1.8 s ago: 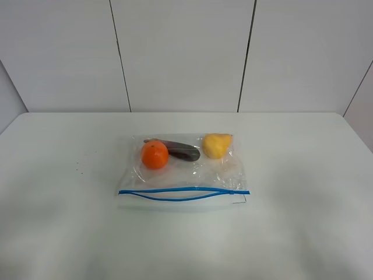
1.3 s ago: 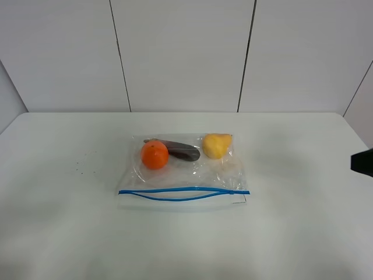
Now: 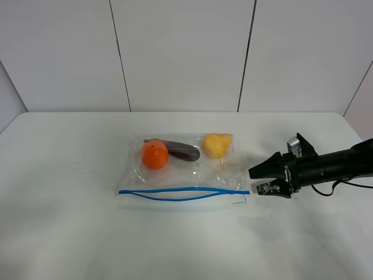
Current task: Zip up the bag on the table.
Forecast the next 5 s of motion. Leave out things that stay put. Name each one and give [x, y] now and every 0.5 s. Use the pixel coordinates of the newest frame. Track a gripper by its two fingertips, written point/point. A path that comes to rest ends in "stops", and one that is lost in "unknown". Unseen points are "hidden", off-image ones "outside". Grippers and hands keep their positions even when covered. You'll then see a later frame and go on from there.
clear bag with blue zipper: [184, 167] [184, 167] [184, 167] [183, 167] [183, 166] [183, 165] [182, 165] [182, 164] [182, 162] [183, 159] [187, 159]
orange: [154, 155] [154, 155] [154, 155] [154, 154] [154, 154] [154, 154] [154, 153] [154, 153] [155, 154] [158, 155] [163, 156]
purple eggplant: [176, 150] [176, 150] [176, 150] [176, 150] [176, 150] [176, 149] [175, 150] [175, 150] [177, 152] [181, 155] [184, 156]
yellow pear: [216, 146] [216, 146] [216, 146] [216, 146] [216, 146] [216, 145] [216, 146] [216, 146] [218, 149] [222, 152] [226, 159]
right gripper: [249, 174]/[258, 190] [241, 175]/[251, 191] [233, 175]/[244, 191] [229, 176]/[239, 190] [229, 176]/[237, 186] [230, 177]/[235, 183] [230, 176]/[233, 180] [229, 175]/[232, 179] [230, 171]/[232, 175] [232, 161]/[234, 165] [235, 158]/[236, 162]

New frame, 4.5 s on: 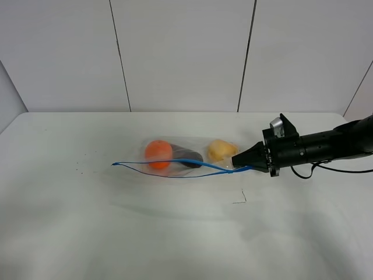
yellow pear: [222, 152] [226, 159] [227, 160] [227, 160] [227, 160] [227, 160] hidden hidden hidden hidden hidden
left gripper: outside outside outside [30, 108]/[28, 111] [95, 122]/[78, 148] [182, 126]/[177, 163] [217, 140]/[215, 174] [236, 153]/[234, 181] [238, 151]/[235, 182] [232, 152]/[230, 179] [233, 158]/[232, 176]

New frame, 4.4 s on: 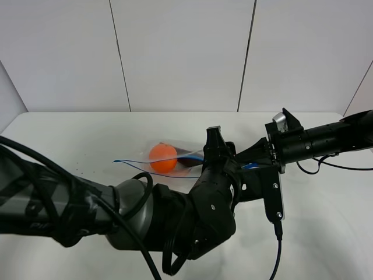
left gripper: [231, 150]/[230, 180] [233, 156]/[232, 176] [234, 162]/[233, 173] [233, 162]/[232, 173] [233, 165]/[232, 172] [233, 167]/[233, 172] [233, 168]/[233, 171] [232, 168]/[232, 171] [229, 168]/[229, 170] [224, 165]/[224, 168] [213, 161]/[213, 163]

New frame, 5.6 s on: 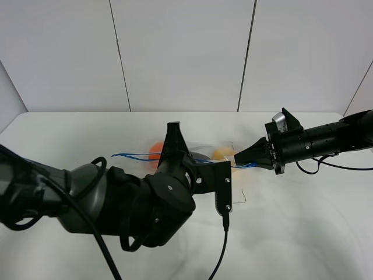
left gripper: [184, 158]/[184, 160] [154, 161]/[154, 163] [138, 157]/[138, 160] [124, 154]/[124, 156] [118, 146]/[120, 158] [114, 134]/[121, 166] [110, 127]/[121, 167] [109, 130]/[115, 160] [108, 134]/[108, 153] [71, 125]/[66, 148] [40, 131]/[37, 162]

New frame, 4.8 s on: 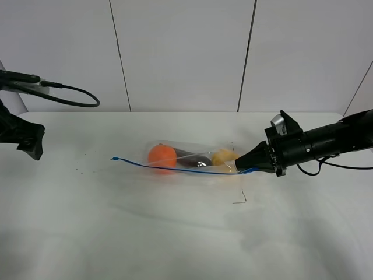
left gripper: [43, 129]/[39, 160] [34, 134]/[33, 167] [5, 149]/[13, 183] outside outside outside outside outside outside outside outside

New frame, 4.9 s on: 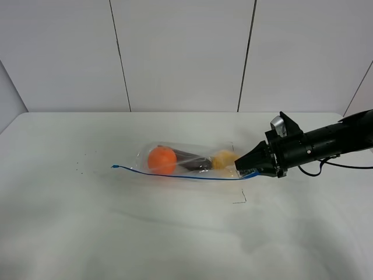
clear bag with blue zipper: [186, 162] [187, 164] [188, 167] [188, 185] stops
orange: [161, 160] [161, 162] [161, 162] [159, 168] stops
right gripper: [235, 165]/[239, 173] [231, 158]/[243, 174] [234, 158]/[252, 175] [302, 169]/[344, 170] [307, 169]/[351, 169] [324, 160]/[369, 157] [353, 189]/[372, 195] [369, 218]/[372, 224] outside outside outside

